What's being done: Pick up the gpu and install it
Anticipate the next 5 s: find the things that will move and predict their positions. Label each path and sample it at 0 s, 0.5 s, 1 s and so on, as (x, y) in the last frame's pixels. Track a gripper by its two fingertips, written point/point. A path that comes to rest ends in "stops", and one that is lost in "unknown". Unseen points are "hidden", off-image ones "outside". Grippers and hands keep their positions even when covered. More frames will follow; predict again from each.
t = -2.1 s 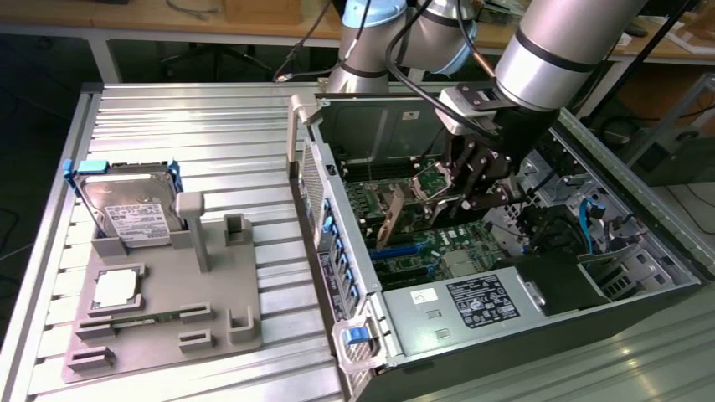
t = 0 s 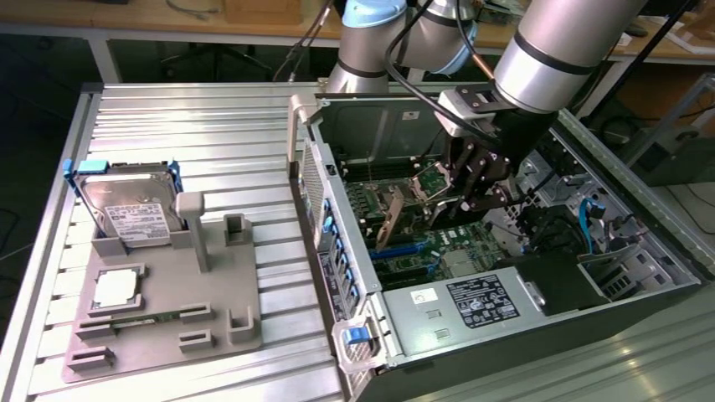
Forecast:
graphics card with metal bracket: (435, 216) (434, 216) (434, 217) (434, 217) (433, 218) (432, 219) (431, 220) (427, 222) (420, 225) (413, 228) (407, 231)
gripper: (448, 203)/(455, 212) (448, 203)/(455, 213) (448, 204)/(454, 214) (448, 205)/(454, 215) (448, 205)/(454, 215) (447, 206)/(453, 216) (446, 207)/(451, 217) (441, 211)/(446, 221) (435, 215)/(439, 225) (429, 218)/(433, 228) (418, 222)/(421, 232)

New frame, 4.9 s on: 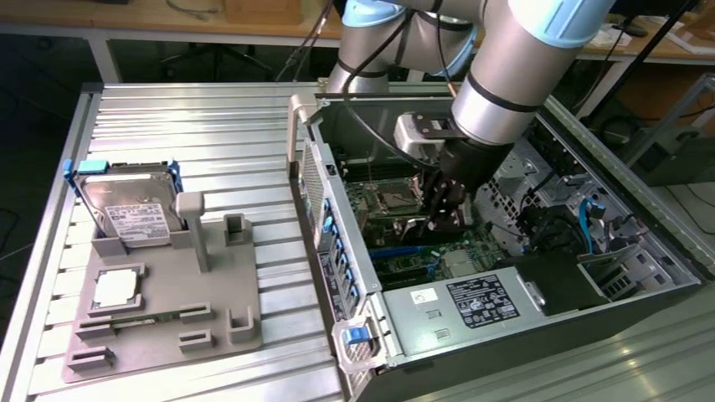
gripper: (420, 221)/(424, 231) (415, 223)/(419, 233) (418, 223)/(422, 233) (419, 224)/(423, 234) (415, 225)/(418, 235) (410, 226)/(414, 236) (409, 227)/(413, 237) (407, 229)/(411, 239) stops

